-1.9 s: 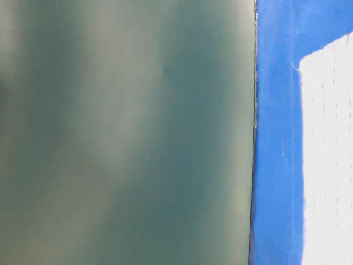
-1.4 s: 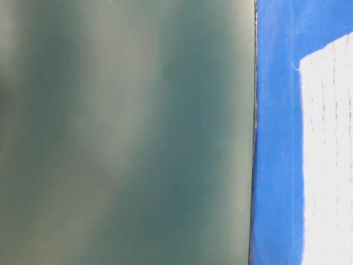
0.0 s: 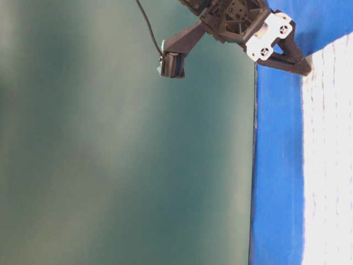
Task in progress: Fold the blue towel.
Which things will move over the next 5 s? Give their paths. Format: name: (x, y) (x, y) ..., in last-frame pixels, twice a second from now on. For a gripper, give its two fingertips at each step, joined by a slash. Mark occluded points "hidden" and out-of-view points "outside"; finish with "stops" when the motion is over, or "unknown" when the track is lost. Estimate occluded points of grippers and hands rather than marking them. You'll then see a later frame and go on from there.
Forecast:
white towel with blue stripes: (329, 153) (329, 153) (329, 153) (324, 141) (322, 143) (324, 135) (340, 73) (350, 24) hidden hidden hidden
right gripper: (311, 71)/(306, 76) (309, 70)/(306, 75) (308, 73)/(305, 77) (280, 76)/(277, 80) (281, 69)/(278, 73) (301, 36)/(297, 40) (327, 12)/(321, 17) (344, 4)/(332, 12) (331, 26)/(314, 36) (337, 41)/(325, 49) (352, 45)/(351, 50)

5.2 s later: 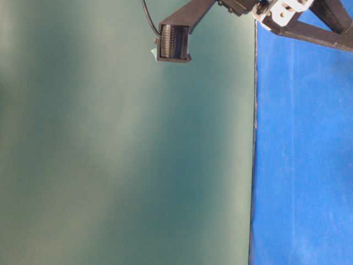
white towel with blue stripes: hidden hidden (315, 126) (281, 132) (278, 151) (273, 160) (276, 96) (290, 40) (309, 62) (313, 117) (317, 131)
right gripper: (352, 46)/(352, 49) (352, 44)/(352, 47) (266, 45)/(261, 50) (200, 39)/(195, 43) (188, 66)/(184, 70) (179, 94)/(176, 98) (173, 110)/(171, 114) (193, 76)/(190, 79) (210, 100)/(208, 103) (210, 137)/(207, 141) (208, 139)/(204, 143)
left gripper: outside outside outside outside outside (216, 189)/(210, 182) (253, 72)/(245, 64) (276, 0)/(267, 0) (321, 44)/(311, 41) (350, 137)/(339, 128) (352, 184)/(338, 173)

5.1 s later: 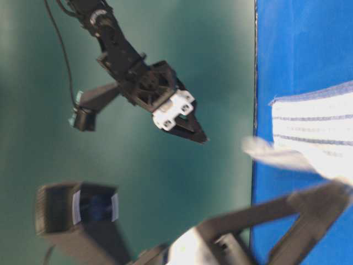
white towel with blue stripes: (318, 134) (317, 139) (317, 144) (316, 147) (316, 147) (316, 147) (316, 147) (314, 147) (309, 145) (309, 144) (319, 145)
right gripper: (207, 139)/(203, 143) (177, 106)/(172, 110) (147, 73)/(142, 77) (149, 72)/(144, 75) (208, 100)/(203, 104) (263, 106)/(259, 110) (281, 108)/(277, 112) (276, 108)/(273, 112) (255, 109)/(252, 113) (261, 100)/(257, 104) (284, 87)/(280, 92)
left gripper: (352, 194)/(338, 183) (262, 221)/(251, 214) (171, 248)/(165, 245) (143, 243)/(138, 241) (209, 198)/(203, 194) (265, 175)/(259, 171) (279, 173)/(275, 169) (276, 169)/(273, 166) (259, 169)/(256, 166) (268, 179)/(264, 175) (302, 201)/(297, 195)

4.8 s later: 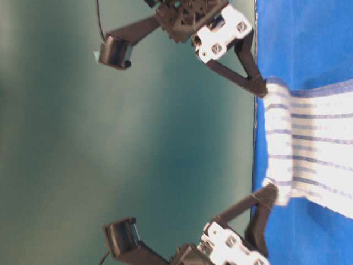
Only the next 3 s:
white towel with blue stripes: (310, 144) (333, 147) (336, 144) (336, 148) stops
right gripper: (266, 92)/(263, 97) (310, 80)/(305, 86) (339, 75)/(335, 82) (352, 74)/(347, 83) (347, 68)/(322, 84) outside outside
left gripper: (277, 189)/(273, 184) (338, 219)/(331, 211) (352, 230)/(352, 224) (352, 234)/(350, 224) (352, 257)/(336, 237) outside outside

